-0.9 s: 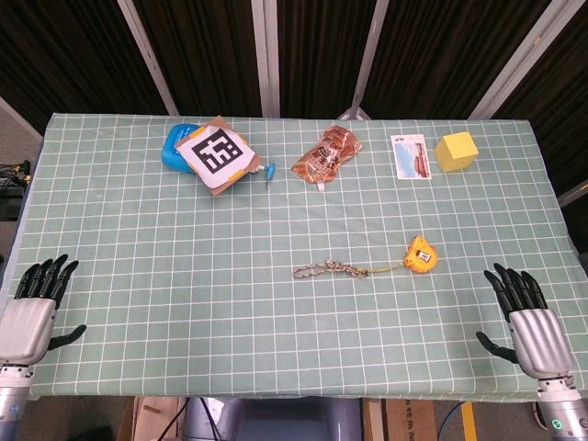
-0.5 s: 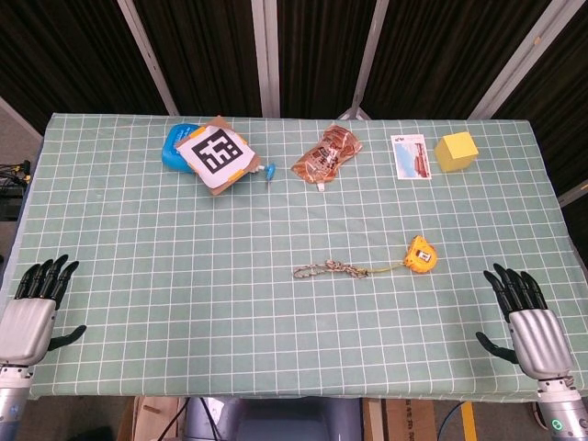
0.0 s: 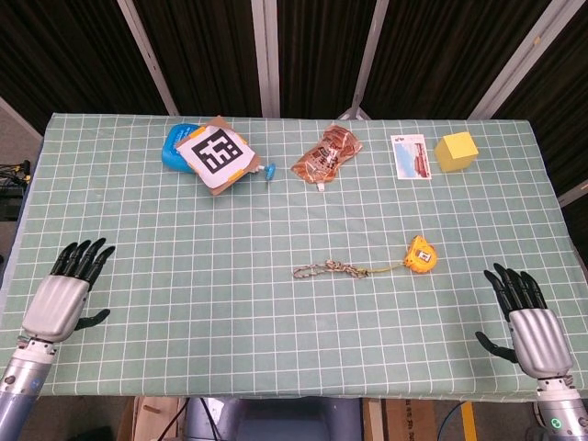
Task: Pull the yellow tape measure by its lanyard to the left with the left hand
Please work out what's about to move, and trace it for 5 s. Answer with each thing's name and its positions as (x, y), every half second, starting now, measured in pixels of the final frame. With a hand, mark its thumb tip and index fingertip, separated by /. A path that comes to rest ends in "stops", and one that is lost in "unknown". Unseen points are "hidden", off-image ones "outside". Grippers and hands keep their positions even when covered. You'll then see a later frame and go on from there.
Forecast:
yellow tape measure with lanyard: (420, 256) (420, 256) (420, 256) (420, 256) (420, 256) (420, 256) (420, 256) (420, 256) (420, 256) (414, 256) (377, 255)
left hand: (109, 311)/(115, 247) (183, 288)/(196, 252) (245, 280)/(260, 264) (282, 274)/(294, 263) (290, 273)/(300, 263) (300, 274)/(307, 265) (303, 272)/(308, 266) (304, 272)/(309, 267) (302, 269)/(307, 264) (298, 248)/(304, 243) (268, 218)/(274, 212)

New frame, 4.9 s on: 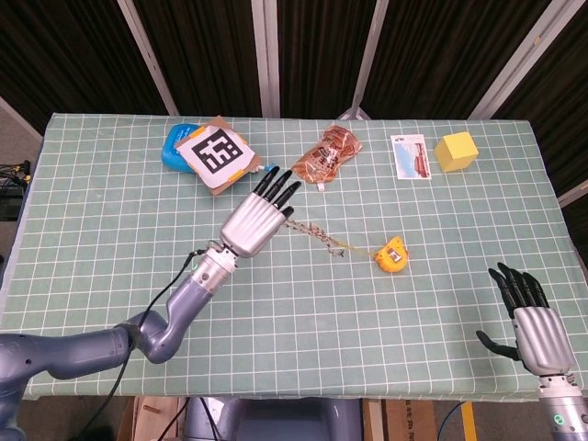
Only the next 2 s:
yellow tape measure with lanyard: (391, 255) (320, 252) (256, 248) (213, 247) (198, 248)
left hand: (282, 221)/(288, 216) (214, 202)/(220, 197) (144, 200)/(149, 194) (88, 206)/(91, 200) (73, 257)/(76, 219)

